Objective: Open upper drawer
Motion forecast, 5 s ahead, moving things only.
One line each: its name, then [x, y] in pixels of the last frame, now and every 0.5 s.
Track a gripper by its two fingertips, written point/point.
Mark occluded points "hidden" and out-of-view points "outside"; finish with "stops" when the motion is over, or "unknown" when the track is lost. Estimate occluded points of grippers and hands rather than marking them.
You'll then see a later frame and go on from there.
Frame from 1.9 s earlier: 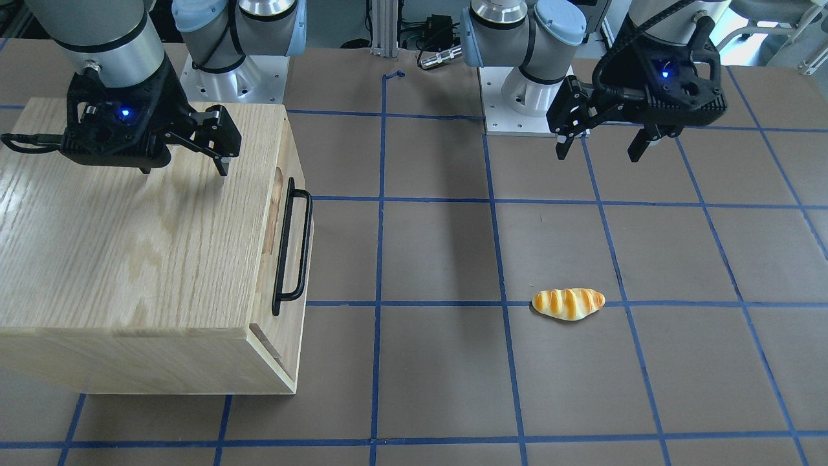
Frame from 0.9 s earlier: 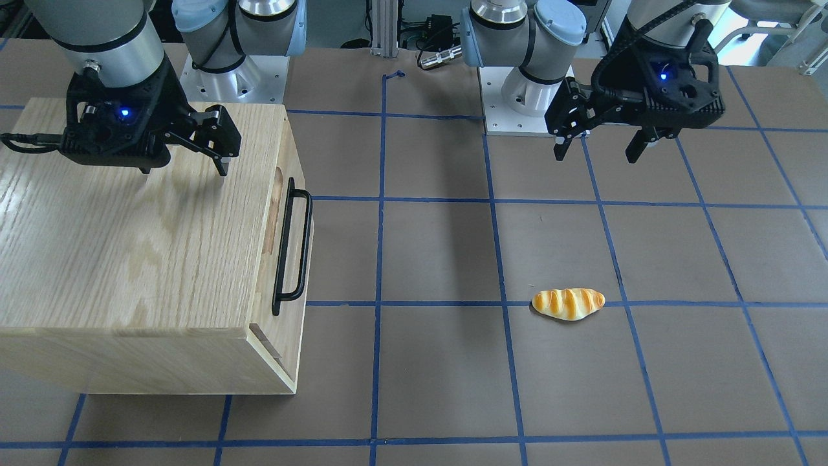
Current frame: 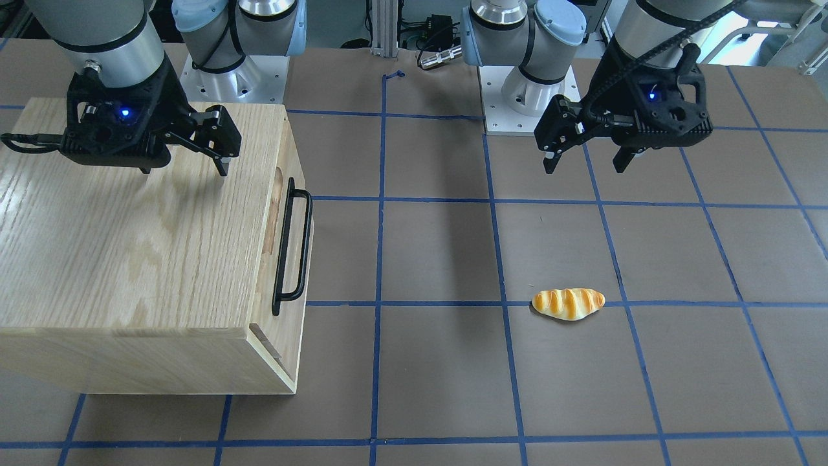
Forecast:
upper wooden drawer with black handle: [153, 241] [153, 241] [153, 241] [153, 241] [153, 241] [153, 241] [153, 241] [153, 241] [160, 241] [169, 241] [186, 241]
robot's left gripper: [611, 169]/[547, 170] [515, 207]/[454, 208] [406, 221]/[344, 215] [369, 229]/[309, 220] [363, 238]/[304, 229] [357, 248]/[298, 240] [353, 251]/[296, 243] [354, 254]/[297, 246] [363, 255]/[306, 247] [371, 254]/[315, 244] [387, 257]/[331, 247]

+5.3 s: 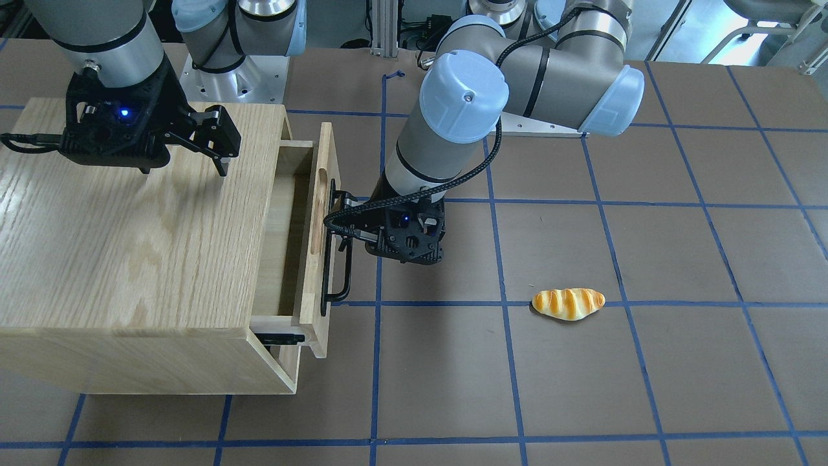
upper wooden drawer with black handle: [197, 241] [224, 241] [243, 241] [257, 242] [271, 242] [285, 242] [299, 242] [303, 242] stops
robot's left gripper: [400, 257]/[344, 247] [426, 252]/[371, 242] [453, 246]/[398, 237] [460, 245]/[406, 236] [473, 245]/[419, 238] [489, 240]/[436, 233] [501, 237]/[447, 231] [512, 230]/[458, 225] [543, 216]/[487, 212] [615, 164]/[550, 165] [611, 152]/[544, 152]

